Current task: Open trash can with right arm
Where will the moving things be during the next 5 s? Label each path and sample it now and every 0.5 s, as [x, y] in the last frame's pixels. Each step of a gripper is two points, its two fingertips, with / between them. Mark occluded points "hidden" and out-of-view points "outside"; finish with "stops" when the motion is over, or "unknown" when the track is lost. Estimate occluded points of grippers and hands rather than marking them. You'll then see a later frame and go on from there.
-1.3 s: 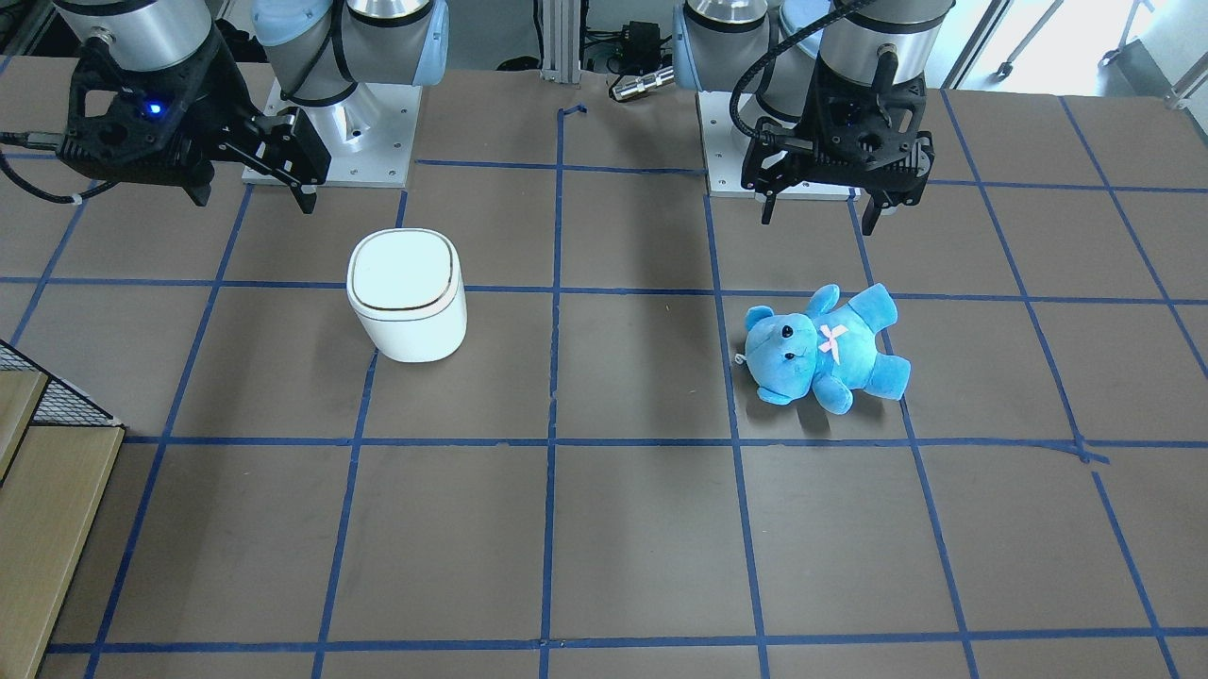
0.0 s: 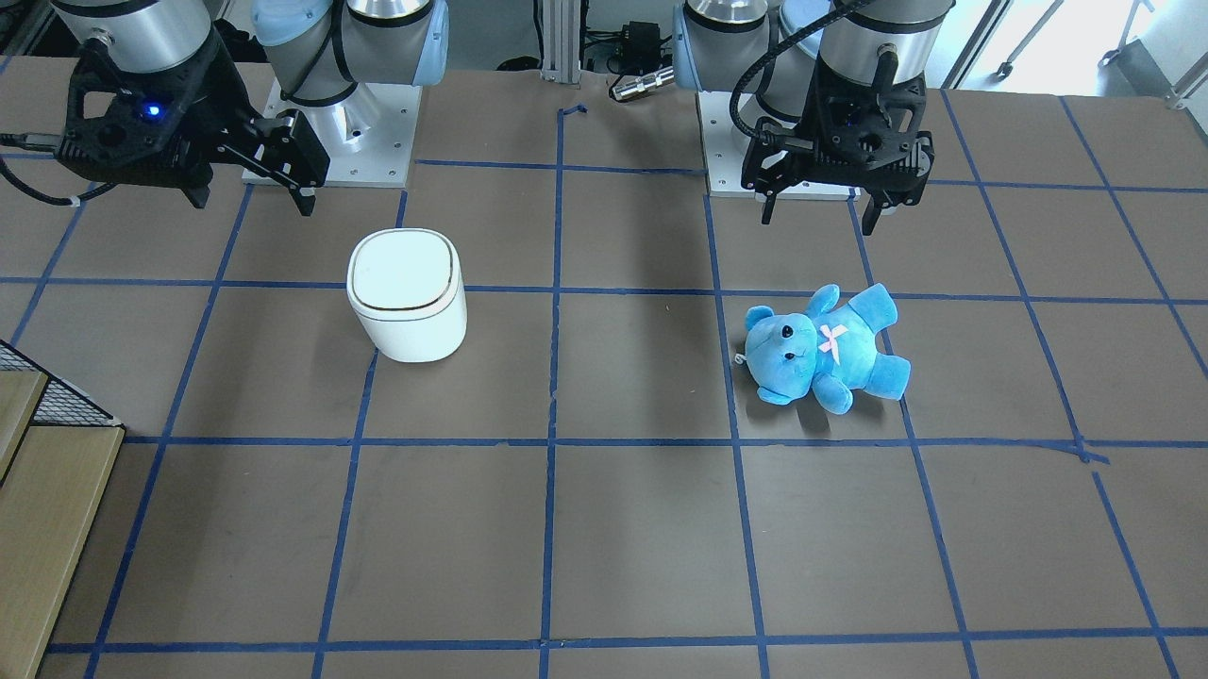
robot's right gripper: [307, 208]/[209, 200] [306, 208]/[209, 200] [306, 208]/[209, 200] [307, 207]/[210, 200] [307, 207]/[211, 199] [309, 207]/[212, 199] [311, 207]/[215, 200] [304, 212]/[260, 210] [304, 218]/[303, 218] [328, 224]/[328, 224] [351, 236]/[351, 236]

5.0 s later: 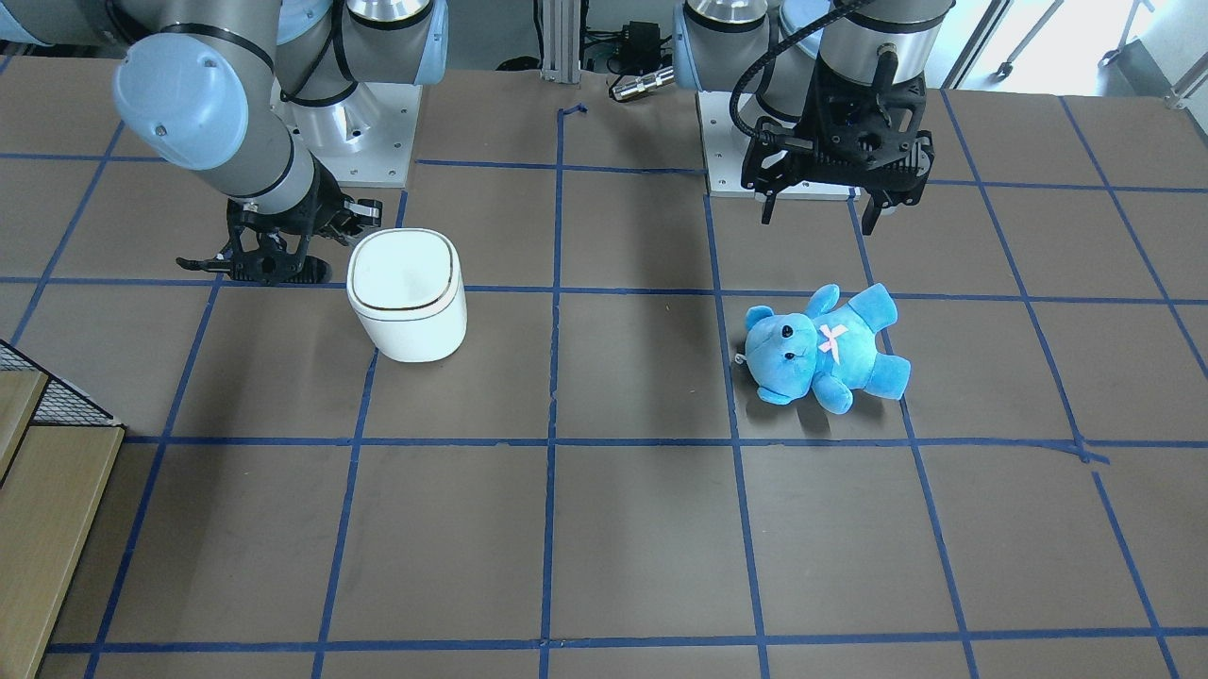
robot's right gripper: [351, 236]/[351, 236] [358, 247]/[358, 247] [364, 253]/[364, 253] [371, 253]/[370, 253] [374, 255]/[374, 255] [354, 247]/[345, 246] [316, 241]/[230, 233] [295, 245]/[195, 235] stops

